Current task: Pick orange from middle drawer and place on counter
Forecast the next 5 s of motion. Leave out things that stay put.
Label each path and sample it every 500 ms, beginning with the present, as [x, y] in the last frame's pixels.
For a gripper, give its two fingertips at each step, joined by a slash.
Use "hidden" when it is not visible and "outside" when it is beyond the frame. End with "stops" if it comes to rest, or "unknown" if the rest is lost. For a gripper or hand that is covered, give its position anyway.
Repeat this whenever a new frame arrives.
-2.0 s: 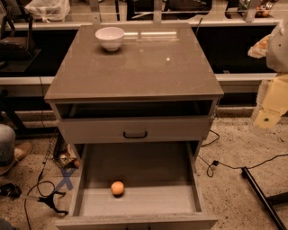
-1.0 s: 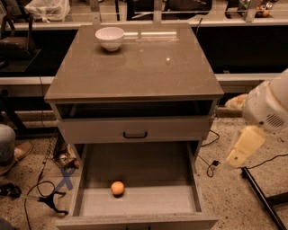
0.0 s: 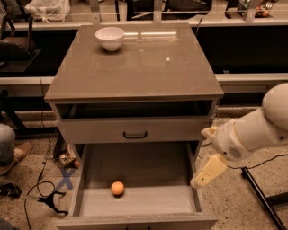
robot gripper: [193, 185]/[202, 132] [180, 189]/[191, 140] [168, 194]/[181, 147] [164, 195]/[176, 149] [160, 196]/[171, 150] [150, 198]/[158, 154] [140, 199]/[148, 157] [133, 200]/[139, 159] [126, 201]/[131, 160] [120, 204]/[125, 163] [117, 207]/[122, 166]

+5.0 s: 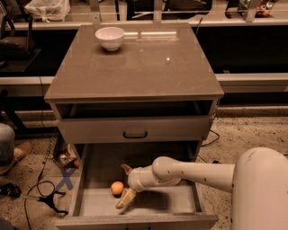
orange: [117, 188] [117, 188] [117, 188] [122, 187] [133, 181] [147, 177] [149, 176] [164, 169] [174, 163] [183, 156] [196, 144]
robot gripper: [117, 207]/[122, 166] [116, 206]/[119, 170] [115, 200]/[117, 179] [118, 196]/[121, 178] [130, 190]/[132, 173] [144, 186]/[145, 169] [146, 185]/[147, 168] [160, 177]/[162, 160] [169, 172]/[172, 154] [178, 165]/[181, 147] [190, 153]/[193, 134]

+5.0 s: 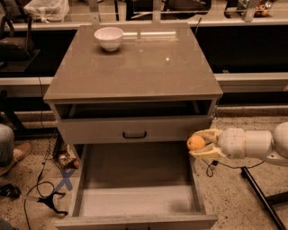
orange: [196, 144] [208, 132] [212, 128] [220, 108] [222, 83] [209, 68] [191, 60] [177, 60] [171, 60] [168, 59] [165, 61]
robot gripper: [190, 153]/[193, 134] [201, 141]/[205, 122] [206, 137]/[209, 118] [212, 119]/[217, 99] [214, 93]/[220, 74] [201, 77]/[208, 60] [183, 68]/[191, 54] [170, 67]/[179, 54] [164, 67]/[172, 55] [161, 66]/[169, 54] [158, 66]/[166, 54]

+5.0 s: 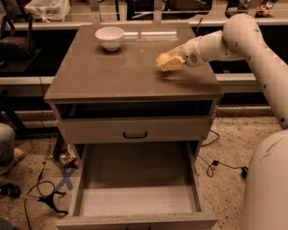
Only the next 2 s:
orange: [165, 61] [159, 62] [160, 62] [157, 64] [159, 66]
robot gripper: [158, 66]/[166, 54] [158, 75]/[175, 49] [162, 76]/[181, 46] [174, 73]/[196, 43] [192, 70]/[215, 40]

